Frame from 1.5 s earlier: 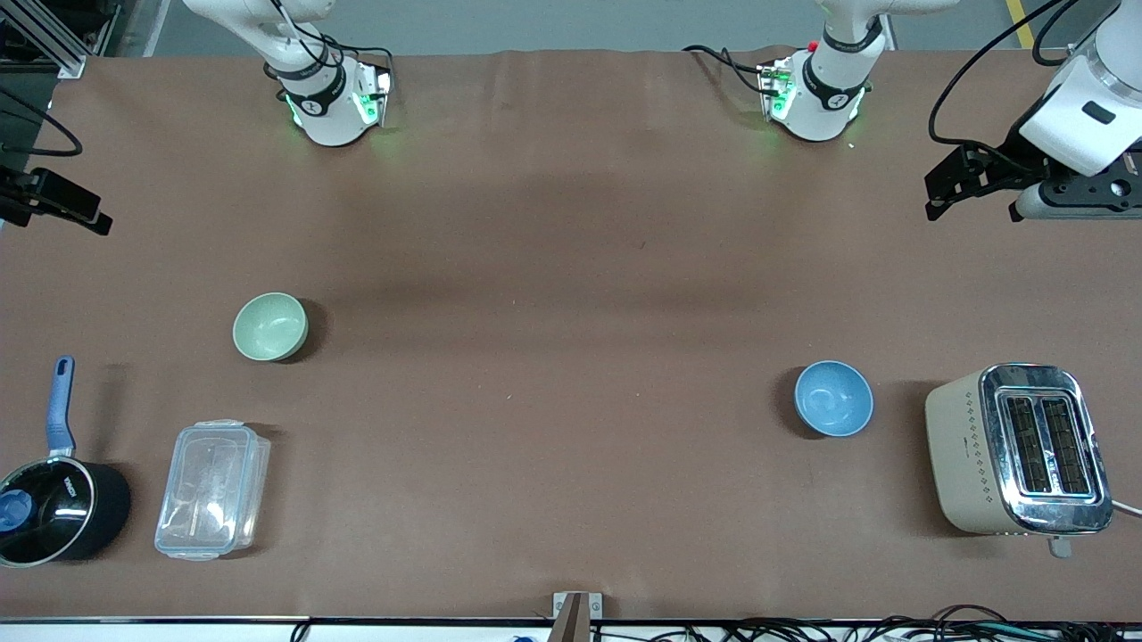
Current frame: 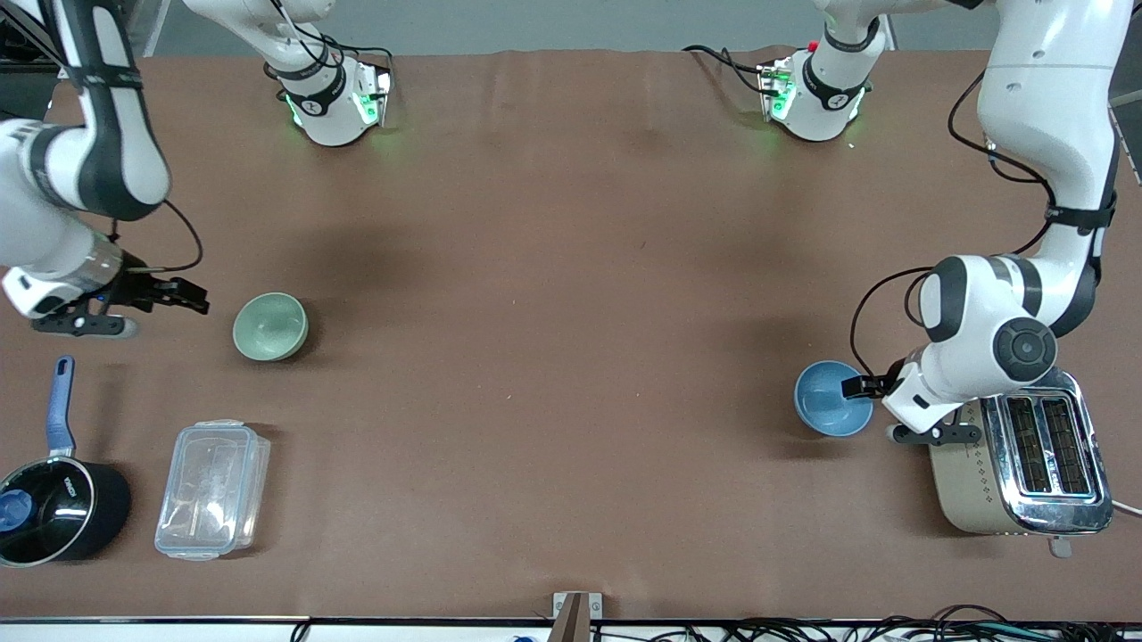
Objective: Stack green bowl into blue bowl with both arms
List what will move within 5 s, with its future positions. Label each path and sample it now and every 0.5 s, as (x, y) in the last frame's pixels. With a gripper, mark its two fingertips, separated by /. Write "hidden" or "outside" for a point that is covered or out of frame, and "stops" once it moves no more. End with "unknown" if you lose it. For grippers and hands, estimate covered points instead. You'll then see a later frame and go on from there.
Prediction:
green bowl: (269, 326) (269, 326) (271, 325) (282, 320) (303, 314) (436, 302) (530, 311) (568, 320) (574, 331) stops
blue bowl: (833, 398) (829, 401) (769, 397) (651, 370) (579, 347) stops
robot's left gripper: (848, 396)/(897, 395) (851, 405)/(866, 405) (819, 409)/(822, 409) (654, 353)/(657, 352) (599, 338)/(602, 337) (608, 377)/(641, 371) (764, 399)/(826, 384) (905, 318)/(982, 317) (954, 242)/(1034, 241) (960, 208)/(1038, 206) (951, 204)/(1029, 207)
robot's right gripper: (153, 307)/(204, 309) (212, 317)/(255, 319) (234, 322)/(255, 323) (242, 318)/(244, 318) (257, 312)/(259, 312) (402, 296)/(405, 297) (501, 304)/(503, 305) (536, 306)/(538, 307) (546, 321)/(548, 322) (539, 322)/(541, 323) (535, 321)/(544, 325)

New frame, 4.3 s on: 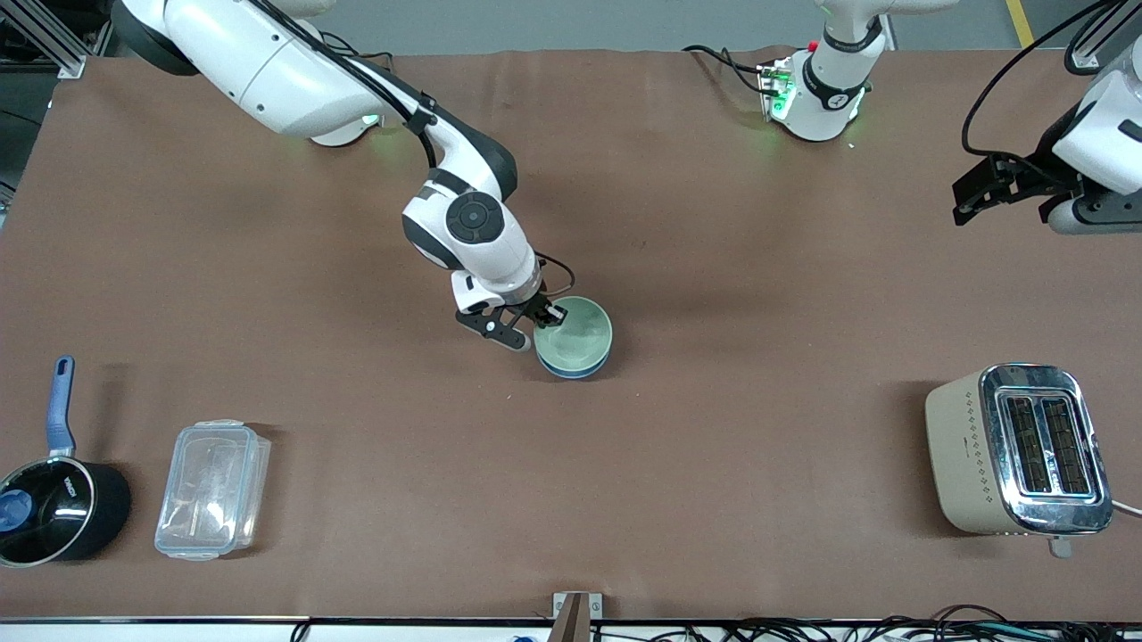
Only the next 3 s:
robot's right gripper: (541, 322)/(543, 323) (538, 322)/(541, 323) (517, 318)/(546, 332) (372, 296)/(427, 322) (165, 268)/(235, 287) (37, 209)/(112, 219) (38, 216)/(114, 223)

